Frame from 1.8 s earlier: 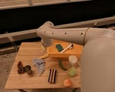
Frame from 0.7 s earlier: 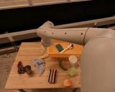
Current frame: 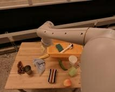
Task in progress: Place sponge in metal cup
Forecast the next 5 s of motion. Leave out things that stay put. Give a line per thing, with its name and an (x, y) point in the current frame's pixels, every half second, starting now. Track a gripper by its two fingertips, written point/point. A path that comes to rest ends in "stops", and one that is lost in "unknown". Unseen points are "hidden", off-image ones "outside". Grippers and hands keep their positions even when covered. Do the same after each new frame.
robot's right gripper: (43, 53)/(52, 44) (44, 52)/(53, 44) (49, 49)/(57, 43) (50, 49)/(58, 43) (50, 49)/(58, 43) (50, 49)/(58, 43) (51, 47)/(59, 41) (54, 45)/(63, 40) (58, 48)/(67, 43) (59, 49)/(67, 45) (57, 47)/(64, 43)

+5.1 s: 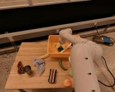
green sponge: (60, 48) (60, 48) (60, 48) (60, 48) (58, 46) (53, 45) (45, 46) (42, 47) (41, 49) (36, 53) (30, 58)
robot's right gripper: (56, 47)/(64, 43) (55, 49)/(63, 44) (56, 49)/(62, 45) (58, 48)/(60, 47) (58, 45)/(58, 44) (53, 44)/(53, 43) (43, 45)/(44, 45) (41, 46)/(42, 46) (41, 47)/(42, 47) (36, 53)/(36, 52) (30, 57)/(31, 57)

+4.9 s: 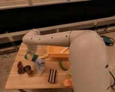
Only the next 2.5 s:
green sponge: (31, 57) (27, 62) (26, 65) (25, 67) (26, 68) (27, 68)
robot's right gripper: (31, 56)/(32, 56) (27, 61)/(27, 61) (26, 66)/(27, 62) (24, 72)/(27, 60) (23, 72)/(26, 60) (25, 68)/(28, 56)

